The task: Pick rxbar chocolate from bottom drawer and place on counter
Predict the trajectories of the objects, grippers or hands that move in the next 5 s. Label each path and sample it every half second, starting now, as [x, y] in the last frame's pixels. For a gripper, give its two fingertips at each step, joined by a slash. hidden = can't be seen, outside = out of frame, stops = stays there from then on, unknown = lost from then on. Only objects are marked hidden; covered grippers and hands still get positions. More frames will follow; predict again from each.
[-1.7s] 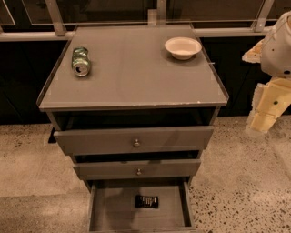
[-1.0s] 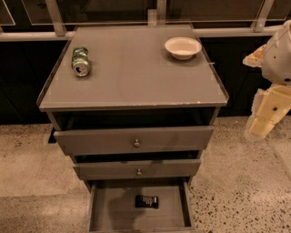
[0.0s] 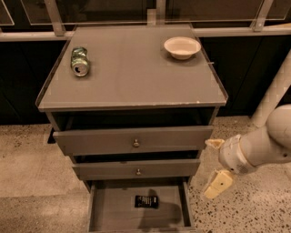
robot gripper: [206, 142]/[204, 198] [201, 149]/[196, 201] [196, 156]/[187, 204] [190, 172]/[179, 217] [181, 187]/[170, 231] [181, 186]/[167, 229] [176, 191]/[162, 231] [173, 195]/[159, 231] [171, 197]/[156, 231] [168, 196]/[149, 231] [164, 194]/[144, 227]

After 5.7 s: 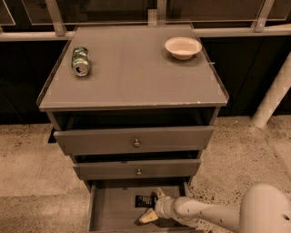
black rxbar chocolate bar: [147, 202] [147, 202] [147, 202] [147, 202] [147, 202] [146, 202] [145, 202] [143, 203] stops
robot gripper: [159, 188]/[140, 221] [158, 189]/[139, 221] [155, 190]/[136, 219] [154, 191]/[135, 221] [153, 193]/[134, 223] [152, 193]/[135, 218] [151, 193]/[136, 214] [149, 195]/[137, 212] [147, 196]/[139, 209] [147, 197]/[140, 209] [146, 199]/[140, 209]

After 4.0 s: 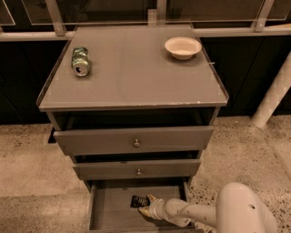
black rxbar chocolate bar: [142, 203] [142, 203] [141, 204] [143, 203] [148, 200] [148, 201] [148, 200] [152, 195] [155, 197] [155, 195] [156, 193]
robot gripper: [147, 196]/[139, 209] [147, 197]/[140, 209] [146, 199]/[140, 209] [147, 199]/[143, 208] [153, 196]/[149, 206] [152, 196]/[148, 206] [153, 195]/[148, 205] [157, 190]/[151, 201] [161, 192]/[154, 204] [161, 189]/[155, 203] [161, 187]/[156, 202]

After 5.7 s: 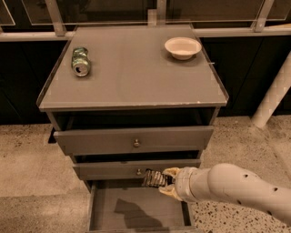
black rxbar chocolate bar: [159, 179] [160, 177] [163, 164] [166, 150] [167, 144] [168, 138] [172, 122] [175, 103] [179, 84] [177, 80] [175, 76]
robot gripper: [163, 172]/[159, 189] [164, 170]/[161, 187] [166, 156]/[163, 174] [167, 141]/[166, 160] [168, 134]/[167, 153] [169, 127]/[169, 147] [172, 111]/[173, 132] [176, 90]/[177, 112] [180, 71]/[180, 93] [178, 69]/[177, 90] [177, 67]/[175, 86]

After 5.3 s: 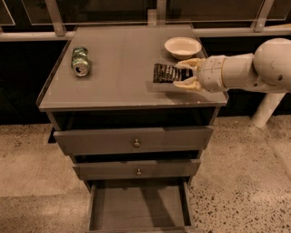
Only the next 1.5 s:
black rxbar chocolate bar: [173, 74] [172, 76] [172, 76] [170, 86]
robot gripper: [176, 66]/[174, 83] [175, 67]/[172, 84] [175, 68]/[172, 85] [175, 68]/[172, 94]

